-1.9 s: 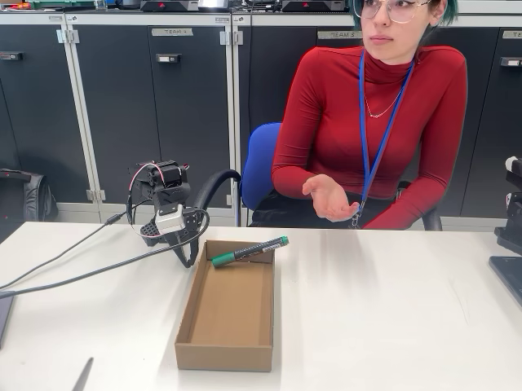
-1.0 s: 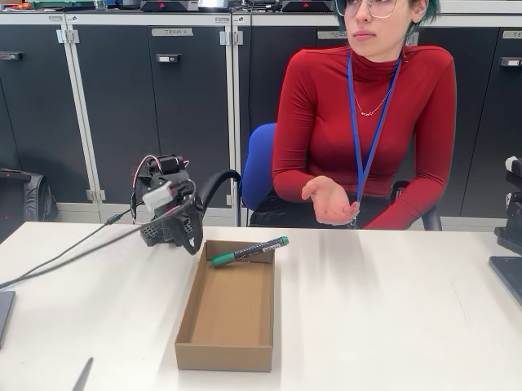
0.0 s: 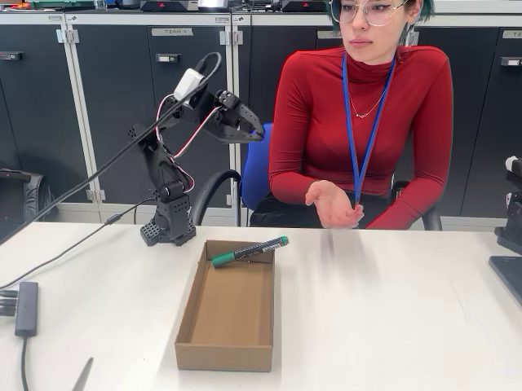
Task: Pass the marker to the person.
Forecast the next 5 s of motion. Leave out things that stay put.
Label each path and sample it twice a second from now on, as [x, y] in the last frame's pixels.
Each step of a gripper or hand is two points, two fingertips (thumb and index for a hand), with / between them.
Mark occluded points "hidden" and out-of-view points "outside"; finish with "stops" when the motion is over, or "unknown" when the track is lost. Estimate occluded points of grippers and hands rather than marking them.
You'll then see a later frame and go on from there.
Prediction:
grey USB hub: [27, 309] [50, 304] [64, 301] [64, 301] [61, 302] [53, 303] [46, 305] [40, 307] [35, 308] stops
person's hand: [308, 204]/[334, 224] [311, 205]/[337, 226] [313, 206]/[340, 227] [316, 207]/[342, 227] [318, 209]/[344, 228] [319, 209]/[345, 228] [321, 209]/[346, 228] [322, 209]/[347, 229] stops
gripper: [273, 136]/[273, 136] [301, 142]/[301, 142] [293, 160]/[293, 160] [279, 186]/[279, 186] [265, 203]/[265, 202] [255, 214]/[258, 211] [247, 223]/[253, 217] [247, 242]/[253, 235] [243, 258]/[250, 251] [247, 264]/[255, 257] [258, 254]/[264, 248]

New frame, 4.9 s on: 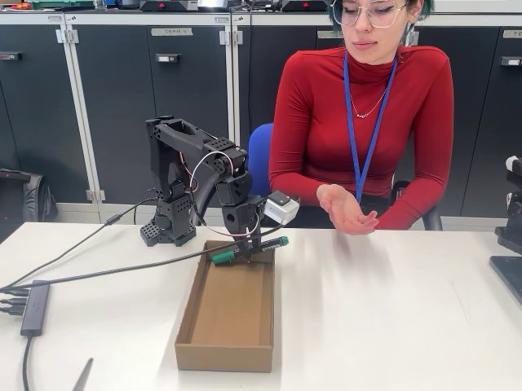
green and black marker: [250, 250] [250, 251] [248, 254] [246, 255] [242, 256] [241, 251] [248, 225] [267, 170] [299, 126] [325, 125] [331, 125]
grey USB hub: [35, 308] [39, 307] [40, 307] [39, 307] [36, 308] [33, 309] [34, 308] [42, 306] [60, 302] [80, 300] [63, 303]
person's hand: [325, 210]/[350, 231] [325, 210]/[350, 231] [325, 210]/[350, 231] [318, 210]/[342, 231] [313, 211]/[337, 231] [310, 212]/[332, 232] [295, 212]/[316, 233] [280, 209]/[301, 231] [283, 201]/[305, 222] [298, 186]/[324, 203] [304, 179]/[330, 193]
gripper: [256, 258]/[261, 252] [258, 247]/[263, 241] [256, 253]/[261, 247] [249, 260]/[254, 254] [248, 265]/[253, 260] [246, 266]/[248, 264] [258, 238]/[260, 237] [278, 171]/[281, 169] [315, 131]/[316, 128] [338, 125]/[337, 122] [339, 127]/[339, 125]

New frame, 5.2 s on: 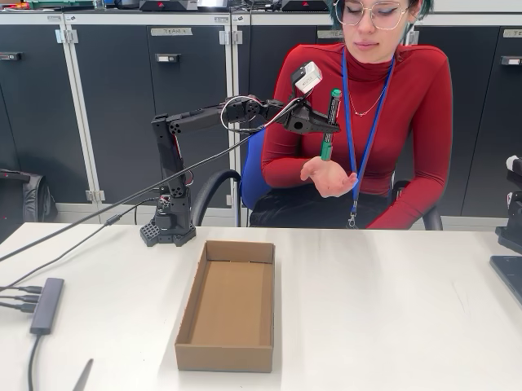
green and black marker: [331, 125] [322, 149] [323, 168] [343, 187] [345, 194] [311, 221] [259, 256] [254, 297] [249, 339] stops
grey USB hub: [47, 306] [34, 310] stops
person's hand: [303, 178]/[329, 193] [306, 179]/[325, 194] [305, 195]/[309, 203] [319, 205]/[318, 214] [332, 203]/[330, 216] [321, 212]/[309, 227] [297, 226]/[274, 236] [338, 222]/[329, 232] [379, 218]/[383, 228] [383, 224]/[375, 230] [383, 228]/[370, 232]
gripper: [339, 127]/[338, 125] [339, 129]/[336, 120] [338, 130]/[333, 115] [338, 130]/[333, 115] [336, 130]/[331, 116] [336, 129]/[332, 115] [334, 128]/[331, 113] [334, 129]/[331, 114] [332, 132]/[330, 117] [330, 138]/[329, 122] [331, 137]/[330, 121]

